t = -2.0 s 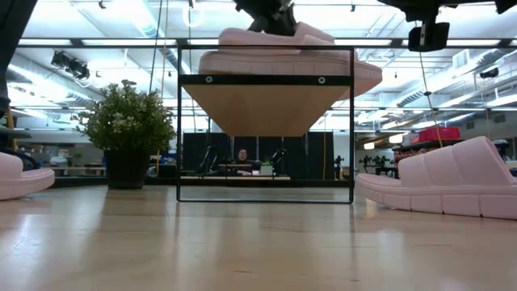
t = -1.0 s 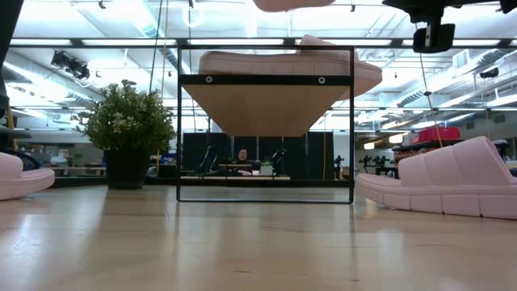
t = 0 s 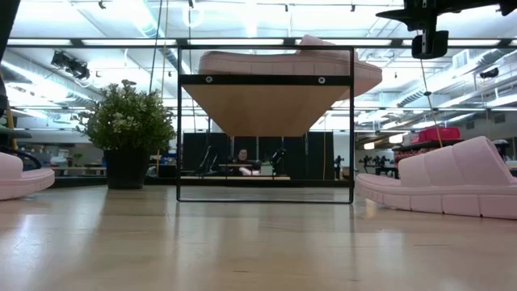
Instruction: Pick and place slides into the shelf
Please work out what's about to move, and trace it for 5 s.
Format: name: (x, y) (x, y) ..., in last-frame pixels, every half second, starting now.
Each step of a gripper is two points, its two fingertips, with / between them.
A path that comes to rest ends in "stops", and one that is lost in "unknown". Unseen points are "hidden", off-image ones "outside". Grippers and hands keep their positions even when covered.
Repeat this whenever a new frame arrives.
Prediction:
pink slide sandal: hidden (258, 2) (275, 26) (290, 44) (290, 53) (288, 65) (287, 69) (287, 71) (287, 74) hidden hidden
robot's left gripper: outside outside (273, 3)/(273, 4) (284, 30)/(284, 31) (283, 37)/(283, 38) (290, 58)/(290, 59) (293, 55)/(293, 55) (294, 58)/(294, 58) (297, 62)/(297, 63) (296, 62)/(294, 69) (296, 63)/(295, 68)
robot's right gripper: outside/(377, 14) (375, 1)/(375, 17) (372, 7)/(373, 22) (367, 14)/(369, 28) (367, 14)/(369, 29) (366, 15)/(368, 29) stops

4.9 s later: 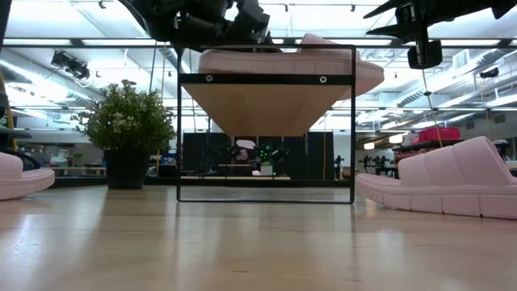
pink slide sandal: (292, 66) (292, 66) (294, 66) (295, 65) (298, 65) (292, 64) (286, 62) (283, 60) stops
wooden shelf with black metal frame: (266, 120) (266, 120) (268, 120) (270, 119) (273, 119) (268, 118) (260, 117) (256, 116) (254, 115) stops
robot's left gripper: (296, 63)/(295, 68) (295, 66)/(295, 68) (298, 71)/(298, 73) (297, 73)/(296, 77) (298, 68)/(296, 78) (293, 69)/(291, 77) (291, 72)/(289, 79) (291, 69)/(287, 74) (288, 73)/(283, 77) (290, 68)/(285, 71) (293, 55)/(288, 54)

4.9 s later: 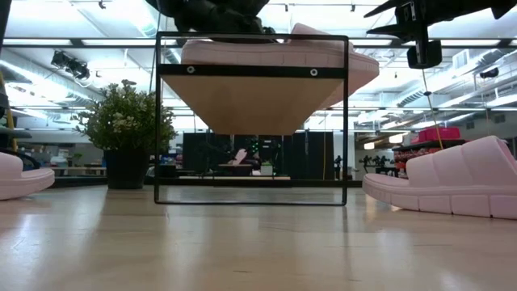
robot's left gripper: (294, 54)/(289, 53) (284, 68)/(278, 67) (277, 77)/(271, 78) (271, 78)/(265, 79) (253, 60)/(245, 57) (230, 41)/(220, 25) (231, 64)/(228, 56) (229, 77)/(227, 74) (228, 72)/(226, 68) (206, 48)/(204, 40) (130, 49)/(121, 38)
robot's right gripper: (365, 17)/(367, 31) (365, 16)/(367, 31) (365, 16)/(367, 31) (366, 16)/(368, 30) (367, 19)/(370, 34) (368, 21)/(370, 36) (368, 20)/(371, 35) (369, 20)/(371, 35) (371, 17)/(373, 32) (373, 18)/(374, 34) (377, 15)/(377, 31)

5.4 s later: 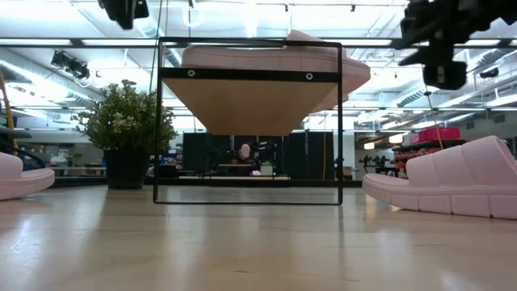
pink slide sandal: (456, 181) (456, 181) (456, 181) (456, 181) (456, 181) (456, 181) (456, 181) (455, 181) (454, 181) (453, 181) (456, 169)
robot's left gripper: (126, 28)/(120, 15) (146, 18)/(142, 4) (157, 24)/(155, 11) (157, 24)/(156, 12) (190, 8)/outside (197, 4)/outside (200, 0)/outside stops
robot's right gripper: (397, 49)/(399, 63) (456, 43)/(452, 62) (502, 77)/(490, 93) outside outside outside outside outside/(512, 183) (503, 156)/(474, 163) (495, 170)/(454, 163) (460, 176)/(443, 169)

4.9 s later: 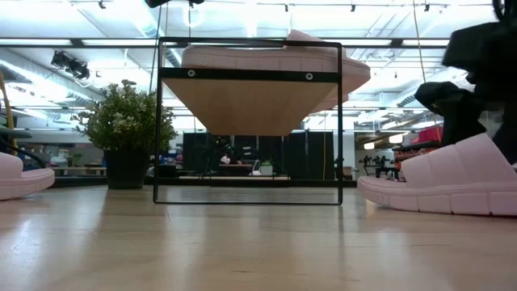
pink slide sandal: (452, 179) (472, 129) (469, 56) (412, 13) (368, 11) (340, 17) (319, 18) (309, 15) (308, 18) stops
robot's left gripper: (200, 0)/outside (198, 2)/outside (198, 3)/outside outside outside outside outside outside outside outside outside
robot's right gripper: (469, 178)/(438, 167) (492, 147)/(491, 147) (489, 53)/(489, 53) (424, 6)/(424, 6) (382, 21)/(382, 21) (352, 51)/(352, 51) (326, 46)/(327, 46) (320, 51)/(320, 51) (319, 59)/(319, 59) stops

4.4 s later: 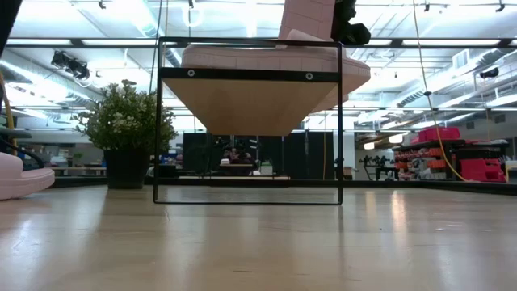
pink slide sandal: (307, 19) (307, 19) (307, 19) (306, 19) (295, 16) (275, 12) (266, 4) (265, 4) (271, 3) (275, 3) (260, 13)
robot's right gripper: (319, 58)/(319, 59) (318, 58)/(318, 58) (316, 56)/(317, 57) (315, 55)/(316, 56) (312, 37)/(318, 46) outside/(314, 12) outside/(310, 7) outside/(314, 9) outside/(317, 5) outside/(315, 2) outside

